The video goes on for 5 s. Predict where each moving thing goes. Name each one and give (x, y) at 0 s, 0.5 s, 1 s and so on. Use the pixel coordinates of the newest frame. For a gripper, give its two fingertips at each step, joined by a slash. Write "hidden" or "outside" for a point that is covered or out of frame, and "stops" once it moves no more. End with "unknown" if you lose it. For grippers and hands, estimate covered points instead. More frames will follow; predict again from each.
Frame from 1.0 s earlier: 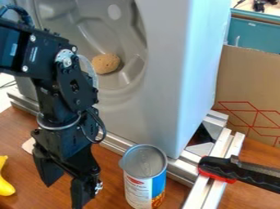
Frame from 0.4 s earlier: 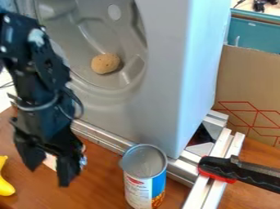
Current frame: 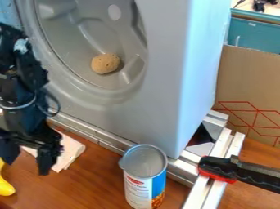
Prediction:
yellow banana: (1, 176) (1, 176) (1, 176) (1, 177) (2, 178) (0, 181) (3, 151) (50, 157) (70, 163) (75, 174) (76, 178)
black robot gripper: (43, 175)/(9, 164) (22, 169)/(1, 159) (9, 172)/(0, 163) (9, 177)/(0, 168) (17, 182)/(0, 174) (7, 188)/(0, 182) (12, 159)/(0, 155) (58, 167)/(36, 164) (78, 174)/(55, 171) (82, 187)/(60, 182) (83, 190)/(61, 185)

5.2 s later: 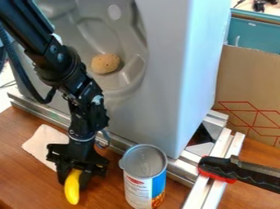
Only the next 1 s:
yellow banana: (77, 178) (80, 182) (82, 184)
black robot gripper: (83, 189)/(62, 185) (86, 193)/(58, 187) (72, 180)/(35, 171)

